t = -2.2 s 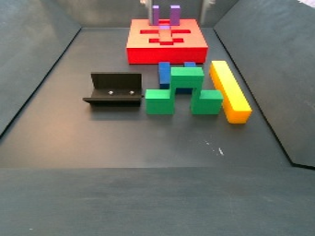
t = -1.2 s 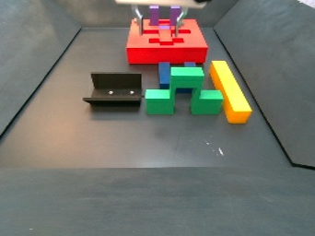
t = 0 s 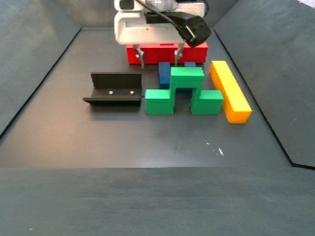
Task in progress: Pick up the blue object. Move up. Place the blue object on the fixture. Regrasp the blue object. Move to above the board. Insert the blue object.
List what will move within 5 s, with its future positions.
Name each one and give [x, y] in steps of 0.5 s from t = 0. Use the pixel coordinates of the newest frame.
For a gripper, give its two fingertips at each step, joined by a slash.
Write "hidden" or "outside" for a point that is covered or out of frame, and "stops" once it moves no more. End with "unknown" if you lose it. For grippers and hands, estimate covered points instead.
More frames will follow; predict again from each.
blue U-shaped block: [178, 78] [178, 78] [176, 78] [175, 77] [175, 76] [174, 72] [173, 58] [166, 54] [148, 48] [132, 44] [116, 42]
gripper: [143, 66]/[173, 66] [147, 70]/[176, 70] [155, 70]/[168, 70] [154, 70]/[167, 70] [154, 69]/[167, 69] [153, 64]/[166, 64] [153, 52]/[166, 52] [144, 44]/[158, 45] [127, 37]/[142, 38] [111, 27]/[126, 29] [95, 26]/[111, 28]

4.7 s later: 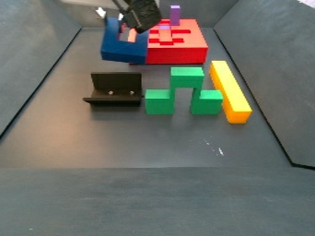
blue U-shaped block: [125, 43] [114, 45] [109, 51] [109, 54] [112, 60] [115, 67] [113, 70] [113, 73] [114, 77] stops
gripper: [105, 27]/[120, 29] [90, 26]/[107, 28] [84, 33]/[101, 35] [87, 35]/[104, 37] [89, 37]/[106, 39] [92, 47]/[108, 49] [89, 49]/[105, 52] [91, 53]/[107, 55] [82, 54]/[117, 59] [74, 50]/[109, 55] [71, 40]/[105, 43]

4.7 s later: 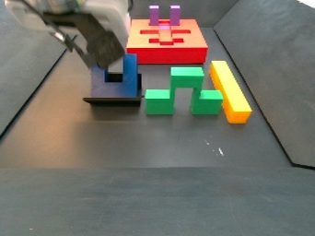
gripper: [70, 47]/[105, 51] [75, 36]/[108, 38] [78, 27]/[111, 29] [78, 20]/[110, 22] [78, 18]/[110, 20] [74, 19]/[108, 21] [74, 19]/[111, 19] [76, 33]/[112, 32] [77, 46]/[112, 45] [77, 57]/[112, 55] [79, 66]/[113, 64]

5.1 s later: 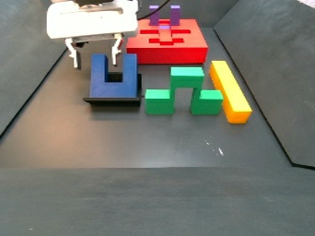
blue U-shaped block: [114, 77] [113, 76] [112, 76] [114, 74] [113, 71] [111, 61] [104, 25] hidden hidden hidden hidden
gripper: [78, 68]/[113, 65] [77, 69]/[112, 66] [79, 70]/[113, 68] [89, 69]/[105, 68] [90, 66]/[105, 64] [89, 62]/[104, 60] [76, 21]/[94, 19] outside outside outside outside

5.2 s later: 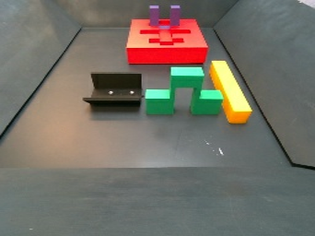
blue U-shaped block: hidden hidden [159, 0] [163, 4] [167, 11] [169, 18] [170, 21] [168, 22] [165, 22] [167, 22] [169, 22]
gripper: outside outside outside outside outside/[160, 0] [148, 8]/[161, 10] [149, 12]/[162, 14] [147, 11]/[160, 13] [144, 13]/[157, 15] [144, 15]/[158, 16] [151, 12]/[164, 13]

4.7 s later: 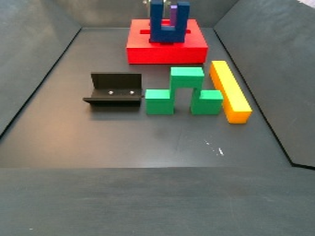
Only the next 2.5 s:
blue U-shaped block: [169, 22] [169, 22] [169, 22] [169, 23] [167, 30] [166, 38]
gripper: [148, 13]/[161, 14] [150, 13]/[163, 14] [147, 14]/[160, 15] [148, 15]/[161, 16] [147, 22]/[159, 23] [146, 32]/[158, 32]

